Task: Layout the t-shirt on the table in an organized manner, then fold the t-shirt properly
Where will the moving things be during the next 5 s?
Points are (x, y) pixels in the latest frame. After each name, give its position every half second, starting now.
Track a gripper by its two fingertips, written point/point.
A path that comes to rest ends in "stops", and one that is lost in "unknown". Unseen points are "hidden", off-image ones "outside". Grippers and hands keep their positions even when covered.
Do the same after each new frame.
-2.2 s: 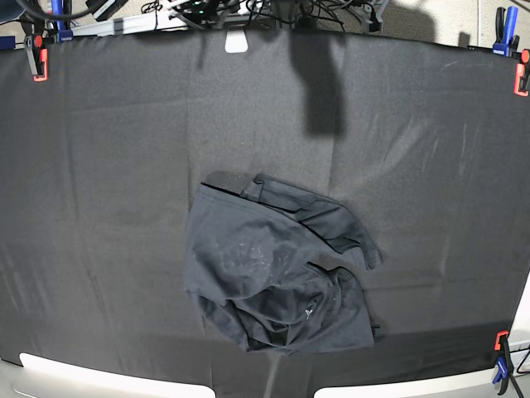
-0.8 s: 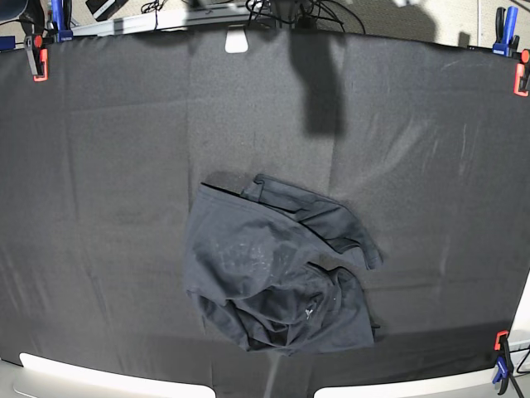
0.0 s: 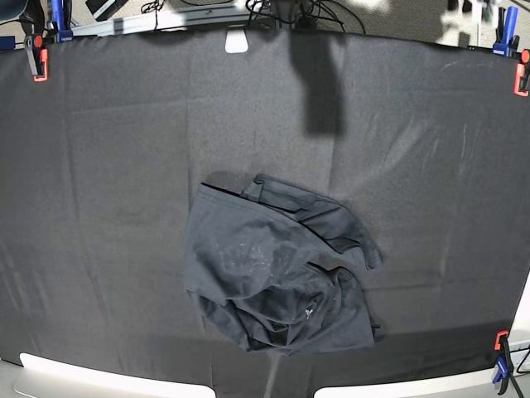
dark navy t-shirt: (277, 269) (277, 269) (277, 269) (277, 269) (277, 269) (277, 269) (277, 269) (277, 269) (276, 269) (271, 268) (258, 265)
robot's left gripper: (461, 22)/(449, 19) (473, 87)/(459, 81) (488, 141)/(474, 135) (492, 157)/(478, 152) (492, 157)/(478, 152) (492, 160)/(478, 155) stops
robot's right gripper: outside (233, 0)/(211, 24) (216, 88)/(192, 112) (267, 175)/(237, 208) (311, 268)/(286, 293) (302, 277)/(279, 297) (327, 267)/(307, 288) (310, 265)/(297, 281) (306, 288)/(305, 289) (308, 328)/(307, 329) (176, 287)/(176, 287)

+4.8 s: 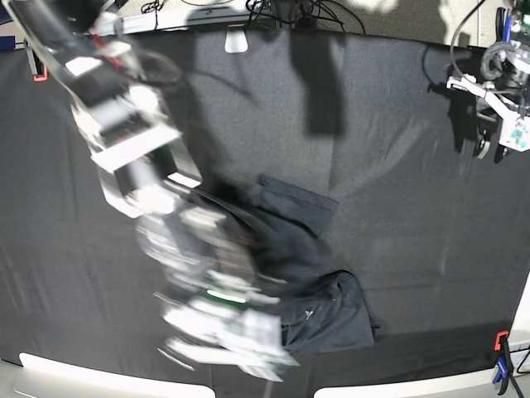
dark navy t-shirt: (268, 268) (243, 260) (238, 257) (238, 257) (238, 257) (238, 257) (238, 257) (238, 257) (239, 257) (254, 251) (307, 227)
robot's left gripper: (491, 161)/(477, 156) (489, 163)/(475, 158) (484, 165)/(470, 161) (389, 200)/(374, 192) (321, 218)/(307, 211) (277, 278)/(262, 276) (282, 275)/(268, 273) (306, 285)/(295, 287) (295, 268)/(290, 269) (341, 250)/(340, 250) (455, 222)/(454, 222)
robot's right gripper: (230, 325)/(230, 326) (90, 242)/(90, 242) (15, 211)/(15, 211) (40, 204)/(26, 205) (53, 207)/(39, 209) (68, 205)/(54, 206) (68, 203)/(54, 204) (68, 204)/(54, 204) (74, 207)/(60, 208) stops

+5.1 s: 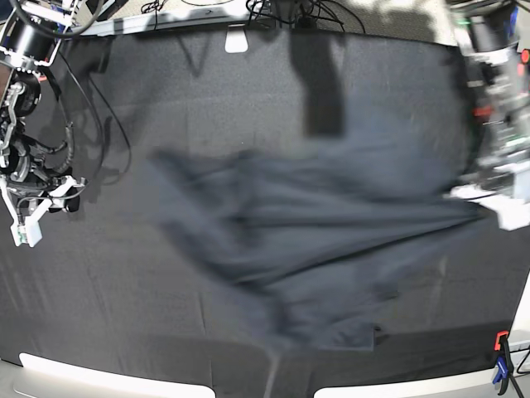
dark navy t-shirt: (318, 222) (410, 211) (391, 218) (323, 218) (281, 206) (277, 203) (277, 203) (277, 203) (277, 203) (227, 218) (166, 236)
robot's left gripper: (483, 217)/(482, 217) outside (476, 299)/(475, 299) (177, 272)/(176, 272) (110, 197)/(101, 187) (122, 212)/(110, 195) (302, 245)/(287, 237) (346, 224)/(330, 219) (346, 224)/(330, 219) (346, 202)/(331, 197) (363, 226)/(348, 225)
robot's right gripper: (75, 210)/(61, 212) (76, 210)/(62, 212) (81, 210)/(67, 211) (92, 207)/(78, 209) (92, 207)/(78, 209) (95, 215)/(80, 217) (183, 253)/(157, 266) (225, 245)/(202, 254) (232, 236)/(229, 238) (86, 269)/(85, 270) (42, 262)/(41, 263)

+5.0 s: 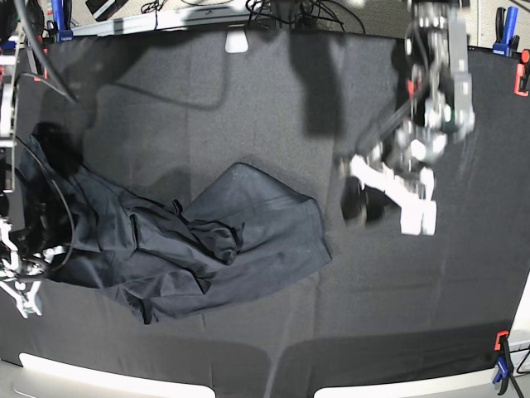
dark navy t-shirt: (166, 236) (167, 236) (167, 236) (176, 243) (205, 288) (229, 282) (252, 261) (263, 228) (263, 196) (263, 185) (269, 171)
robot's left gripper: (363, 226)/(348, 225) (338, 247)/(325, 249) (315, 250)/(303, 251) (343, 281)/(342, 281) (427, 350)/(426, 350) (503, 318)/(502, 319) (520, 285)/(518, 285) outside (526, 197)/(524, 197) outside outside
robot's right gripper: (42, 262)/(41, 263) (53, 254)/(51, 254) (52, 254)/(51, 255) (54, 263)/(53, 263) outside outside outside outside (15, 248)/(14, 248) outside outside

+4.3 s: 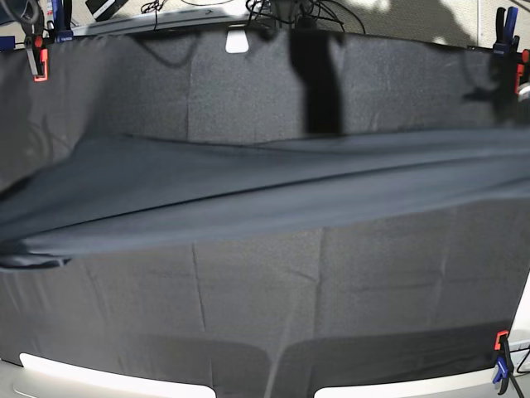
dark navy t-shirt: (261, 191) (267, 177) (273, 163) (271, 170) (262, 213) (253, 277) (245, 268) (238, 264) stops
robot's left gripper: outside outside outside (463, 269)/(462, 269) (440, 327)/(439, 327) (445, 380)/(443, 381) (448, 370)/(431, 375) (428, 299)/(413, 301) (432, 245)/(415, 243) (386, 171)/(370, 168) (385, 159)/(369, 156)
robot's right gripper: outside outside (22, 245)/(21, 246) (63, 284)/(62, 284) (79, 337)/(78, 338) (65, 367)/(63, 367) (73, 366)/(54, 365) (41, 321)/(25, 320) (45, 325)/(30, 324) (89, 376)/(70, 374) (60, 367)/(54, 365)

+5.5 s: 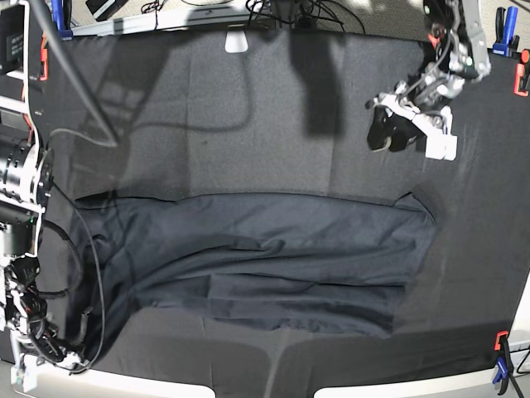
dark navy t-shirt: (237, 261) (243, 260) (245, 260) (245, 260) (245, 260) (245, 261) (245, 261) (245, 261) (242, 263) (241, 258) (246, 255)
robot's left gripper: (385, 149)/(369, 147) (385, 148)/(369, 145) (384, 147)/(368, 144) (384, 147)/(369, 144) (385, 147)/(370, 144) (385, 147)/(370, 144) (422, 192)/(404, 192) (422, 203)/(406, 207) (400, 221)/(399, 221) (483, 269)/(482, 269) (456, 245)/(439, 249)
robot's right gripper: (78, 372)/(59, 363) (70, 360)/(51, 351) (78, 287)/(61, 286) (113, 222)/(95, 240) (138, 187)/(130, 211) (110, 224)/(110, 225) (109, 228)/(109, 229) (107, 227)/(107, 228) (92, 240)/(92, 241) (69, 254)/(69, 255) (117, 270)/(104, 281)

